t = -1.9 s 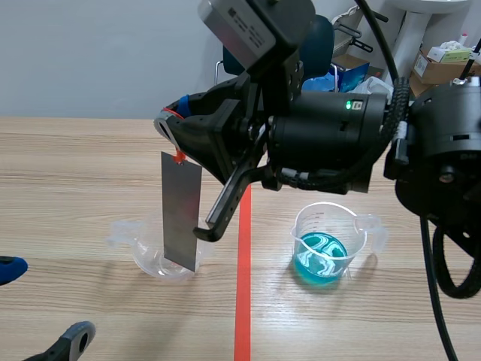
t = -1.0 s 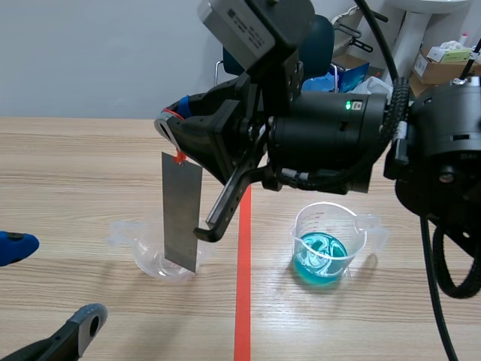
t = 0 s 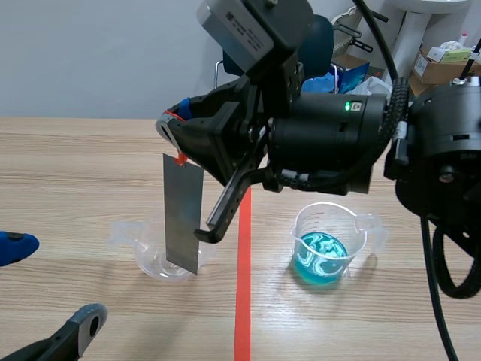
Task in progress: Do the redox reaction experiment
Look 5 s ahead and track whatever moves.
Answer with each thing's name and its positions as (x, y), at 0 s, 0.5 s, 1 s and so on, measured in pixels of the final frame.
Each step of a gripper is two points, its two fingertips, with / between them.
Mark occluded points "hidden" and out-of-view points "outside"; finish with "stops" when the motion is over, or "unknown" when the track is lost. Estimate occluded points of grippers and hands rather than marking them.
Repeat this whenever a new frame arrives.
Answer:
metal plate with red tab: (183, 211) (184, 214) (186, 217) (188, 219) (186, 191) (199, 151) (213, 111) (207, 114) (163, 165) (177, 153) (150, 171)
robot's right gripper: (172, 123)/(174, 121) (174, 126)/(175, 125) (176, 131)/(177, 129) (177, 133)/(178, 131) (175, 104)/(177, 102) (181, 5)/(182, 3) outside outside (150, 68)/(151, 66) (165, 62)/(166, 61) (131, 84)/(133, 82)

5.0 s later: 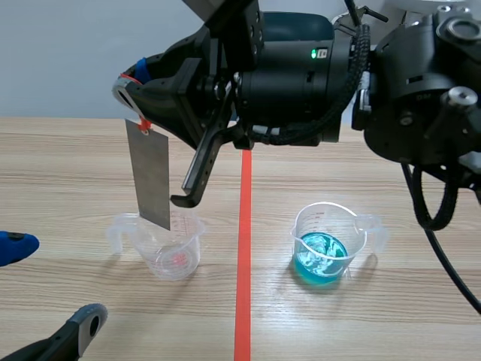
metal plate with red tab: (150, 171) (154, 178) (144, 205) (152, 218) (176, 235) (187, 241) stops
robot's right gripper: (131, 84)/(133, 82) (137, 100)/(138, 98) (123, 133)/(124, 131) (124, 166)/(126, 164) (108, 193)/(142, 138) (113, 189)/(150, 135) (118, 191)/(153, 137) (110, 188)/(147, 134) (110, 188)/(147, 134) (119, 193)/(152, 137) (119, 193)/(152, 137)

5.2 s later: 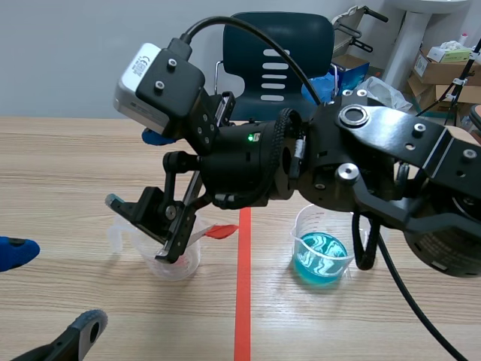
robot's left gripper: (34, 253)/(94, 311) (34, 253)/(94, 311) (34, 253)/(94, 311) (34, 253)/(94, 311) (34, 253)/(94, 311) outside/(41, 247) outside/(37, 175) (8, 95)/(87, 153) (16, 102)/(93, 160) (16, 106)/(92, 164) (16, 106)/(92, 164)
robot's right gripper: (119, 193)/(152, 137) (119, 193)/(152, 137) (119, 193)/(152, 137) (119, 193)/(152, 137) (167, 151)/(207, 92) (327, 69)/(379, 25) (427, 90)/outside (421, 144)/outside (423, 150)/outside stops

